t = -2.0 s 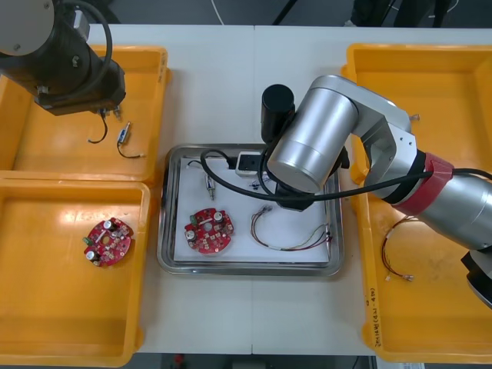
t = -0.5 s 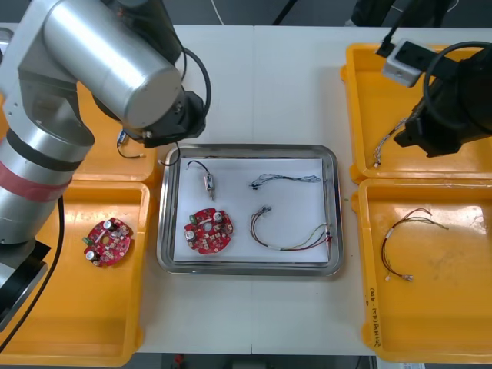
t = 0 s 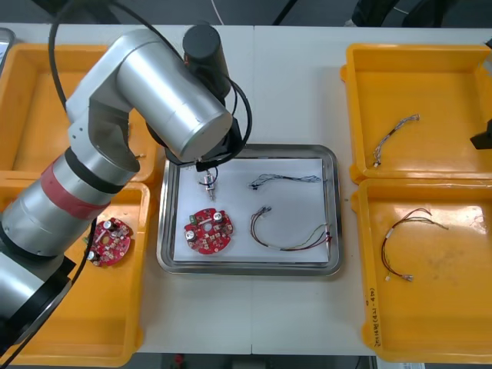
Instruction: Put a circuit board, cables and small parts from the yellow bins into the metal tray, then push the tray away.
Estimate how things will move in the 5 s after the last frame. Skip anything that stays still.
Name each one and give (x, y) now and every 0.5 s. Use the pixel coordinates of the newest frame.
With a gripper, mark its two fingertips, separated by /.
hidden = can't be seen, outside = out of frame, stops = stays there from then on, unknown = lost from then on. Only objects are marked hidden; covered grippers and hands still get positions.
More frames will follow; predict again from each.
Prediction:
small solenoid with black wire: (214, 160) (231, 175) (232, 187) (227, 186) stops
robot's left gripper: (217, 152)/(209, 154) (236, 168)/(228, 170) (238, 180)/(230, 182) (241, 181)/(221, 185) (216, 152)/(191, 159) (146, 122)/(121, 132) (71, 157)/(45, 167) (14, 204)/outside (20, 193)/outside (22, 188)/outside (21, 189)/outside
robot's right gripper: (475, 143)/outside outside (478, 188)/outside (475, 211)/outside (465, 214)/outside (461, 217)/(490, 219) (457, 215)/(486, 216) (434, 191)/(460, 184) (375, 178)/(395, 162) (320, 208)/(334, 184) (280, 230)/(289, 204)

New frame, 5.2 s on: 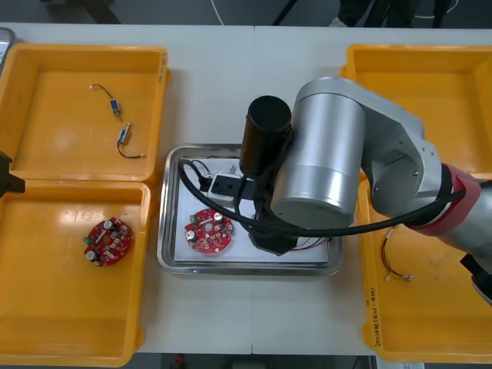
small solenoid with black wire: (227, 186) hidden hidden (227, 186) (227, 186) (227, 186) (227, 184) (226, 177) (225, 165) (228, 147) (228, 129)
metal tray with white liner: (250, 209) (250, 209) (250, 209) (250, 209) (250, 209) (250, 209) (251, 205) (250, 198) (248, 184) (250, 164) (250, 145)
small solenoid with black wire: (207, 179) (207, 179) (207, 179) (207, 179) (207, 179) (207, 179) (207, 177) (206, 170) (205, 159) (209, 140) (209, 122)
round red circuit board: (209, 231) (209, 231) (209, 231) (209, 231) (209, 231) (209, 231) (210, 228) (209, 220) (209, 207) (212, 187) (212, 167)
short grey twisted cable: hidden hidden hidden (284, 181) (284, 181) (284, 181) (284, 177) (282, 169) (280, 157) (282, 140) (282, 122)
red, black and yellow wire harness: (291, 232) (291, 232) (291, 232) (291, 232) (291, 232) (291, 232) (292, 228) (290, 220) (288, 206) (290, 186) (289, 166)
robot's right gripper: (265, 238)/(273, 211) (245, 258)/(250, 231) (245, 272)/(247, 245) (248, 282)/(248, 255) (247, 283)/(247, 256) (246, 281)/(246, 255) (249, 271)/(249, 263) (247, 264)/(247, 256) (246, 247)/(246, 240) (250, 226)/(250, 219) (248, 201)/(248, 195)

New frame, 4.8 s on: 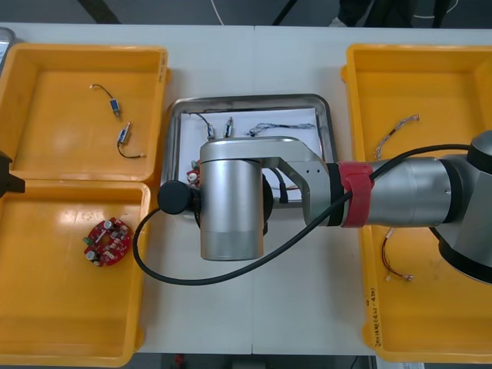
small solenoid with black wire: (226, 136) (230, 119) (234, 104) (233, 92) (229, 84) (230, 77) (231, 70) (231, 67) (231, 67) hidden hidden
metal tray with white liner: (249, 151) (251, 135) (252, 119) (252, 106) (249, 97) (250, 90) (252, 83) (253, 80) stops
small solenoid with black wire: (208, 129) (211, 111) (214, 95) (214, 83) (209, 77) (211, 71) (213, 64) (214, 61) (214, 61) (214, 61) hidden
round red circuit board: (211, 175) (213, 155) (215, 138) (216, 126) (213, 119) (214, 111) (216, 105) stops
short grey twisted cable: (281, 128) (283, 113) (286, 99) (284, 88) (280, 78) (280, 71) (282, 65) (282, 62) (282, 62) hidden hidden
red, black and yellow wire harness: (288, 173) (290, 155) (290, 140) (289, 128) (286, 117) (287, 109) (288, 104) stops
robot's right gripper: (249, 209)/(249, 203) (249, 189)/(249, 183) (248, 169)/(248, 163) (251, 155)/(251, 150) (246, 144)/(246, 138) (250, 136)/(250, 130) (248, 130)/(248, 125) (251, 127)/(251, 122) (251, 135)/(251, 112) (251, 135)/(254, 110) (272, 142)/(281, 116)

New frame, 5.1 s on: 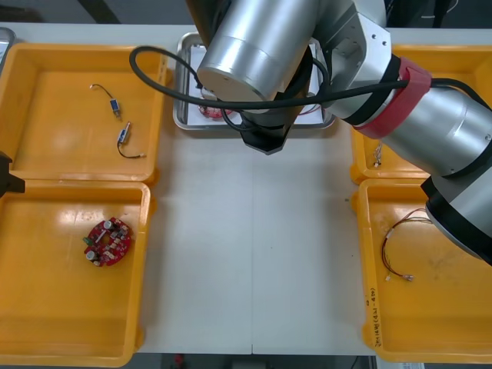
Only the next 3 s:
robot's right gripper: (268, 142)/(280, 116) (272, 131)/(294, 111) (361, 137)/(388, 129) (427, 154)/(456, 156) (466, 196)/outside (475, 204)/outside (484, 202)/outside

